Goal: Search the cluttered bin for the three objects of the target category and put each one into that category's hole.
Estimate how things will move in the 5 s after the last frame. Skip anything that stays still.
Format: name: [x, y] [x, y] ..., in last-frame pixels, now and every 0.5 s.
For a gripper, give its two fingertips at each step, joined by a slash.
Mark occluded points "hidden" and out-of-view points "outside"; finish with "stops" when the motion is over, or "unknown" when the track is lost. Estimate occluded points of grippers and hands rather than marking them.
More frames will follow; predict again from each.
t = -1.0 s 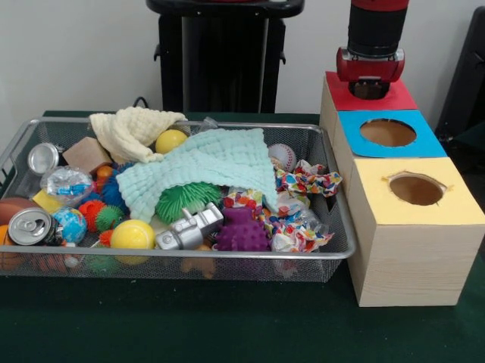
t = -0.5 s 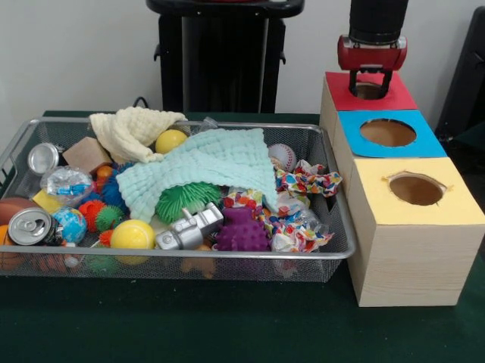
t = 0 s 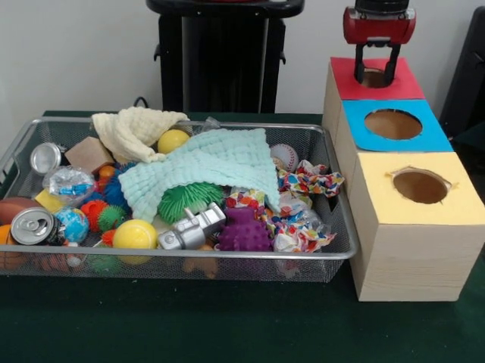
crushed black and silver can: [50, 158] [48, 160] [46, 166] stops
gripper: [379, 83]/[359, 83] [357, 62]/[333, 61] [313, 43]/[290, 40] [275, 53]/[253, 50] [237, 71]/[216, 69] [219, 74]/[199, 73] [214, 82]/[194, 82] [215, 94]/[193, 94] [215, 81]/[194, 81] [210, 92]/[188, 91] [204, 106]/[181, 104]

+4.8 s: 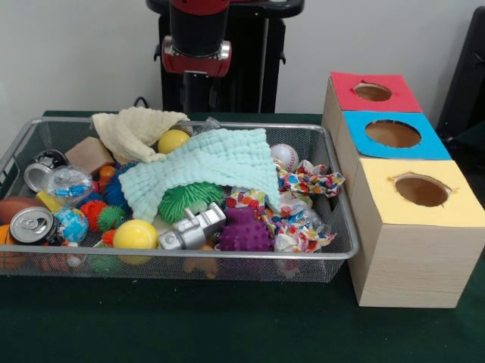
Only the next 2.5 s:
purple knobbly toy: [244, 233] [244, 233] [244, 233] [252, 233] [258, 233] [261, 233]
crumpled polka-dot paper: [246, 200] [246, 200] [246, 200] [250, 199] [253, 197] [254, 191]
gripper: [207, 103]/[184, 102] [199, 104]/[175, 102] [192, 116]/[167, 115] [202, 147]/[177, 147] [219, 187]/[194, 188] [216, 200]/[192, 201]

